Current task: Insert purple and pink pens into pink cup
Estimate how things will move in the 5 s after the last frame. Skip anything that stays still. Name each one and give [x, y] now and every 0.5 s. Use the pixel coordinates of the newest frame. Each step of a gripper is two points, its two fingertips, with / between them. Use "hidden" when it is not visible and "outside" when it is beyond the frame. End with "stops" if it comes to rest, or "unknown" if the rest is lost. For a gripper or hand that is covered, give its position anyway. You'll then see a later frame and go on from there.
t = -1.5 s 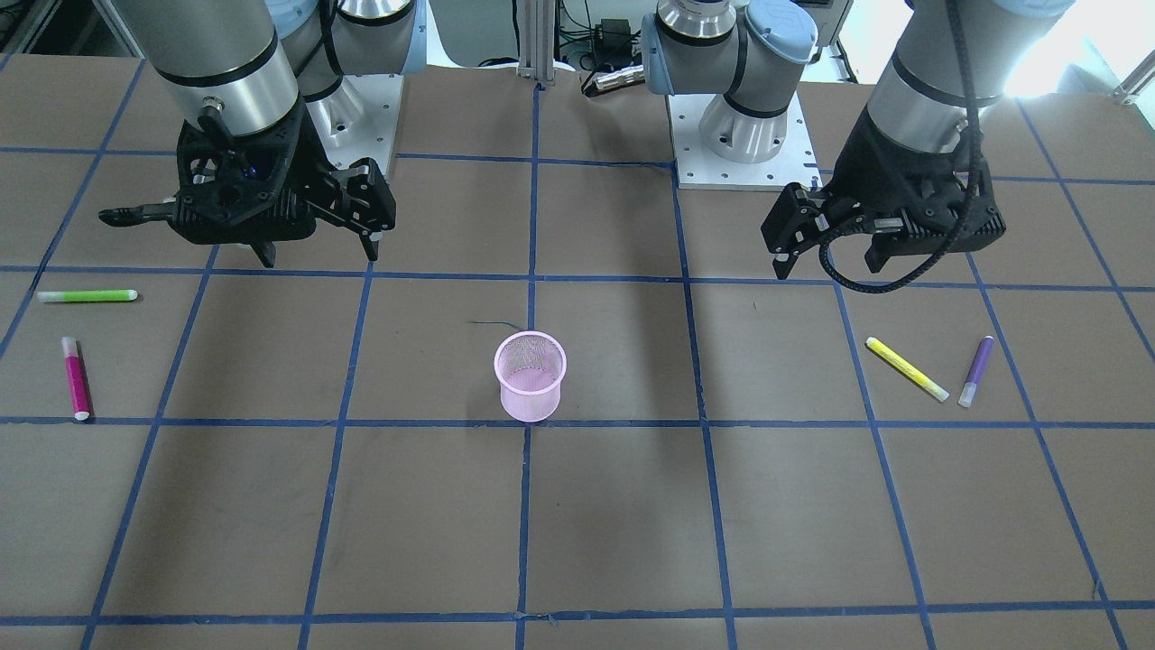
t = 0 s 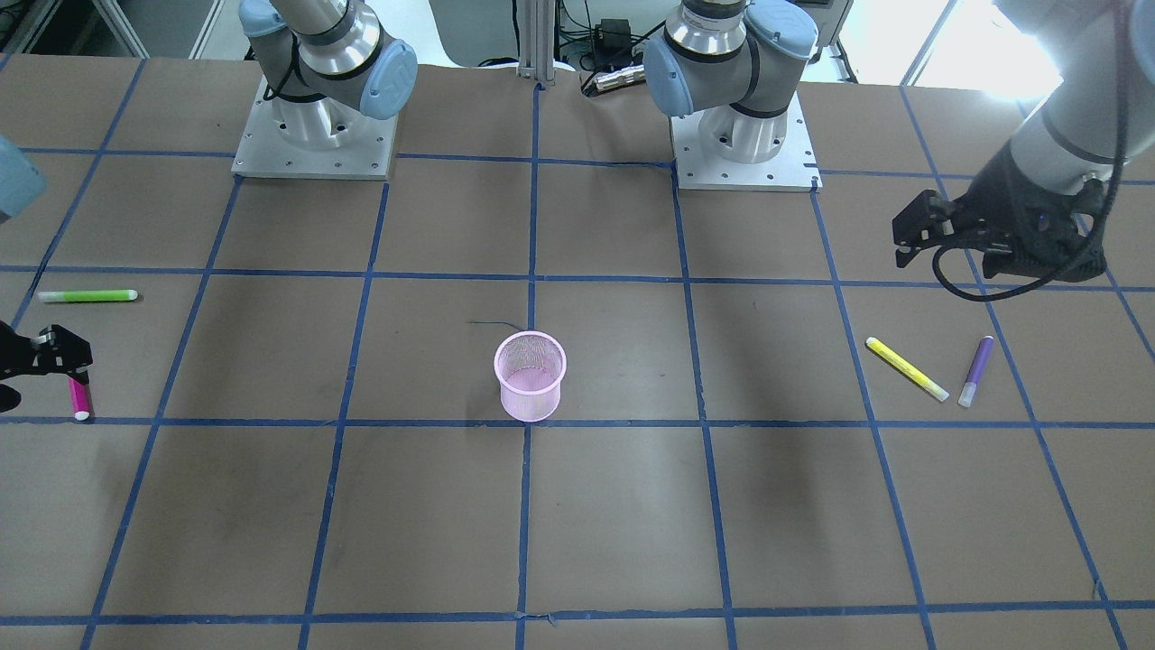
pink pen: [76, 379] [76, 379] [76, 379] [72, 377] [82, 376] [220, 383] [428, 349] [564, 335] [555, 360] [540, 375] [532, 379]
purple pen: [976, 370] [976, 370] [976, 370] [976, 370] [977, 370] [987, 374] [1020, 371] [1030, 363] [996, 345] [946, 329] [857, 320]
robot's left gripper: [982, 275]/[903, 264] [1052, 327]/[980, 295] [1033, 372]/[980, 328] [1011, 385]/[963, 344] [994, 382]/[962, 355] [993, 374]/[984, 367] [1038, 376]/[1029, 368] [1039, 361]/[1028, 351] [1009, 340]/[997, 331] [964, 317]/[951, 309] [889, 307]/[877, 299]
robot's right gripper: [85, 379]/[3, 403] [91, 388]/[21, 418] [104, 393]/[53, 416] [93, 403]/[74, 410] [85, 402]/[71, 407] [248, 394]/[235, 402] [549, 343]/[537, 352] [596, 347]/[585, 355] [588, 371]/[577, 379] [584, 373]/[566, 386] [532, 373]/[463, 408]

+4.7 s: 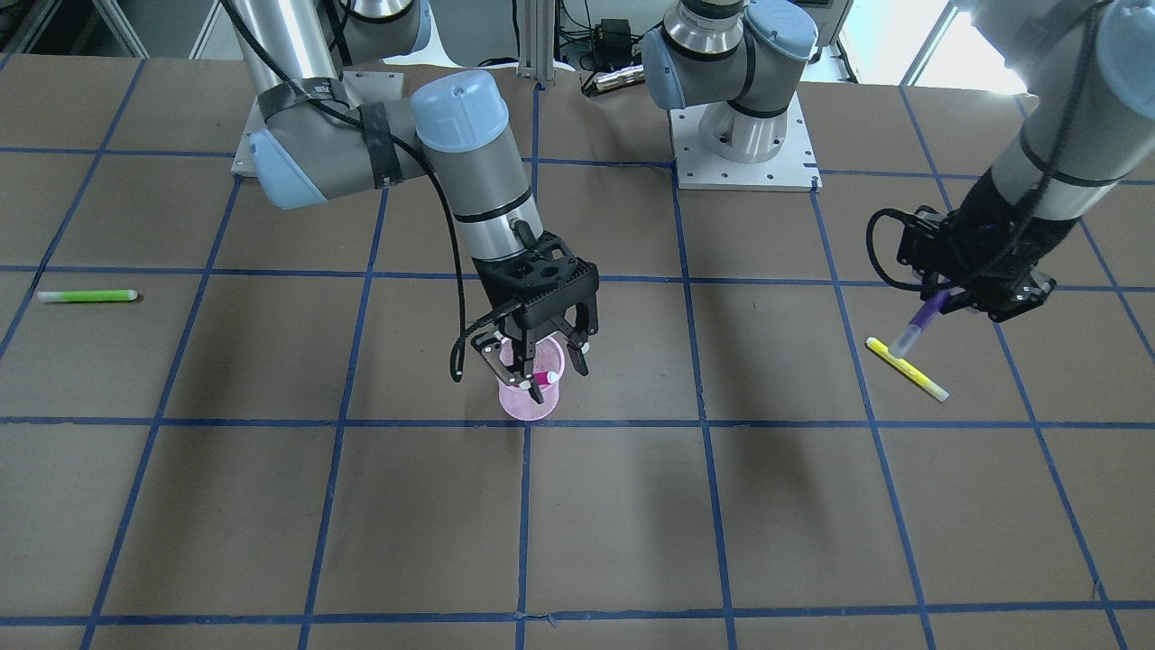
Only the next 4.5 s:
purple pen: [920, 321] [806, 320] [691, 318] [577, 316] [561, 329] [551, 344] [542, 360] [536, 370] stops
robot's left gripper: [937, 311]/[924, 303] [828, 307]/[816, 299] [676, 312]/[670, 303] [589, 322]/[587, 313] [573, 337]/[572, 329] [564, 348]/[564, 340] [560, 365]/[560, 334] [564, 351]/[560, 302] [711, 321]/[666, 276] [840, 288]/[751, 260]
robot's right gripper: [576, 374]/[541, 396] [474, 371]/[396, 403] [342, 299]/[254, 314] [328, 257]/[238, 270] [322, 269]/[232, 281] [300, 283]/[208, 293] [297, 284]/[206, 293] [300, 285]/[210, 294] [301, 283]/[211, 291] [305, 278]/[214, 285]

